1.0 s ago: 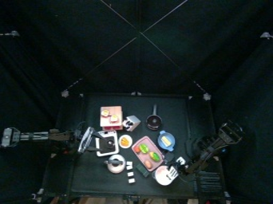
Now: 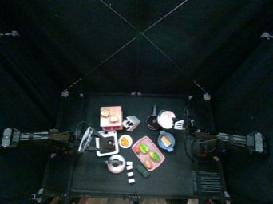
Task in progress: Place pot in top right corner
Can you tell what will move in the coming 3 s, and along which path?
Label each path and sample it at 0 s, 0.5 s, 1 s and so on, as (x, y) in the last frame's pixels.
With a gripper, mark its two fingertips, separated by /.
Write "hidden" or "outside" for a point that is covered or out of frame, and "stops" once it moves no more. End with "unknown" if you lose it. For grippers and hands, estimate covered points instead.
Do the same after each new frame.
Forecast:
white pot: (166, 119) (167, 110) (168, 112) (168, 114) (165, 115) stops
robot's left gripper: (104, 139)/(100, 149) (106, 134)/(104, 144) (107, 131)/(105, 142) (107, 131)/(105, 142) (107, 132)/(105, 143) (107, 133)/(104, 144) (117, 138)/(114, 148)
robot's right gripper: (173, 117)/(173, 117) (172, 111)/(173, 111) (174, 113)/(175, 113) (174, 114)/(175, 114) (168, 114)/(173, 114) stops

